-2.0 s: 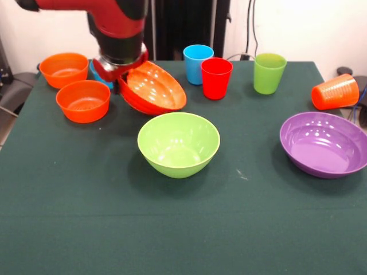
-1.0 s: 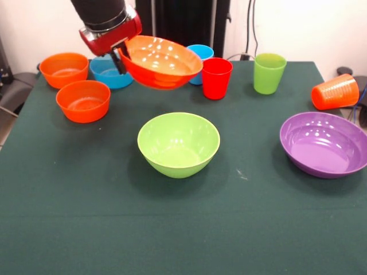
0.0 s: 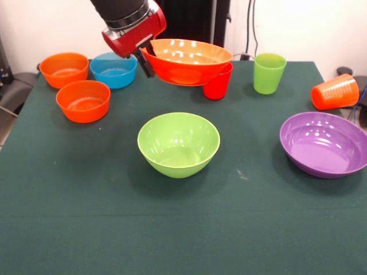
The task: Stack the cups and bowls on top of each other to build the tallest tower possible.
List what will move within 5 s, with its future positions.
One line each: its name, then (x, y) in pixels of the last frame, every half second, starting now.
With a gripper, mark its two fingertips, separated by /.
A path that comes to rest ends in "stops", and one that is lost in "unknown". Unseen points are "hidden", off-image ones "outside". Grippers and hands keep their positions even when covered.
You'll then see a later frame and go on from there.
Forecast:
large orange bowl: (187, 61) (187, 63) (188, 64) (188, 64) (189, 64) (192, 64) (196, 64) (202, 69) (205, 73) stops
gripper: (157, 72)/(157, 72) (158, 74)/(158, 74) (159, 74)/(159, 74) (159, 74)/(159, 74) (160, 74)/(160, 74) (164, 74)/(164, 74) (167, 75)/(167, 75) (174, 80)/(174, 80) (177, 83)/(177, 83) stops

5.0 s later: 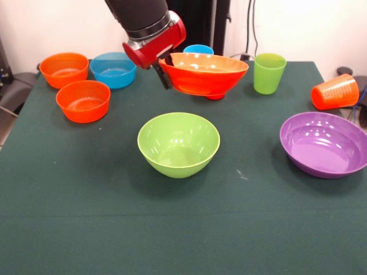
large orange bowl: (204, 73) (211, 73) (217, 76) (218, 84) (209, 94) (195, 104) (188, 111) (181, 107) (180, 106) (183, 108) (190, 111)
gripper: (176, 83)/(176, 83) (184, 84)/(184, 84) (187, 84)/(187, 84) (191, 94)/(191, 94) (176, 103)/(176, 103) (158, 117)/(158, 117) (153, 123)/(153, 123) (146, 119)/(146, 119) (146, 118)/(146, 118) (148, 119)/(148, 119) (159, 124)/(159, 124)

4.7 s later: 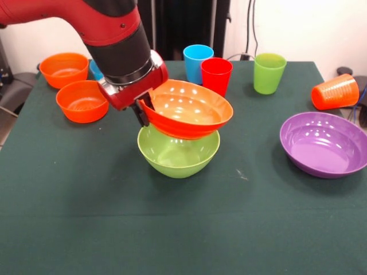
large orange bowl: (186, 109) (192, 111) (192, 115) (191, 129) (198, 144) (205, 152) (203, 147) (196, 139) (181, 134) (174, 131) (179, 122)
gripper: (151, 121)/(151, 121) (161, 125)/(161, 125) (161, 125)/(161, 125) (154, 139)/(154, 139) (163, 161)/(163, 161) (169, 167)/(169, 167) (168, 165)/(168, 165) (161, 152)/(161, 152) (144, 147)/(144, 147) (135, 145)/(135, 145) (141, 136)/(141, 136)

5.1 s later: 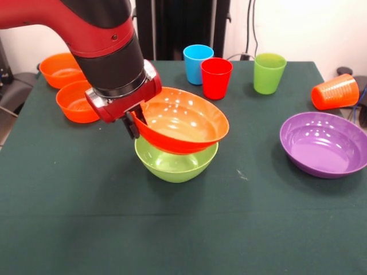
large orange bowl: (180, 120) (178, 115) (177, 113) (187, 113) (205, 115) (215, 112) (215, 110) (214, 108) (204, 105) (193, 104) (190, 105)
gripper: (143, 134)/(143, 134) (142, 127)/(142, 127) (140, 127)/(140, 127) (151, 129)/(151, 129) (170, 133)/(170, 133) (182, 133)/(182, 133) (183, 131)/(183, 131) (182, 129)/(182, 129) (175, 128)/(175, 128) (167, 127)/(167, 127) (164, 128)/(164, 128)

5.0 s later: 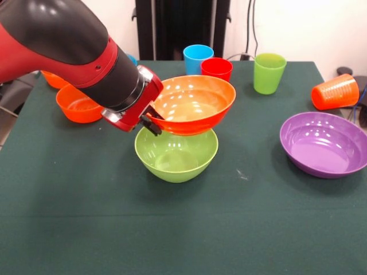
large orange bowl: (190, 105) (187, 105) (175, 108) (169, 109) (169, 111) (169, 113) (164, 128) (162, 134) (162, 136) (162, 136) (164, 133)
gripper: (164, 128)/(164, 128) (160, 128)/(160, 128) (149, 129)/(149, 129) (139, 130)/(139, 130) (139, 130)/(139, 130) (139, 132)/(139, 132) (134, 145)/(134, 145) (130, 153)/(130, 153) stops

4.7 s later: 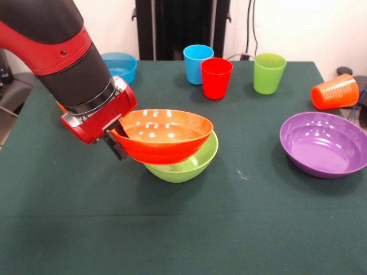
large orange bowl: (162, 136) (166, 131) (170, 126) (174, 123) (177, 122) (190, 120) (206, 113) (202, 119) (198, 122) stops
gripper: (130, 153)/(130, 153) (133, 151)/(133, 151) (142, 143)/(142, 143) (145, 141)/(145, 141) (147, 141)/(147, 141) (158, 142)/(158, 142) (176, 134)/(176, 134) (171, 141)/(171, 141) (166, 144)/(166, 144) stops

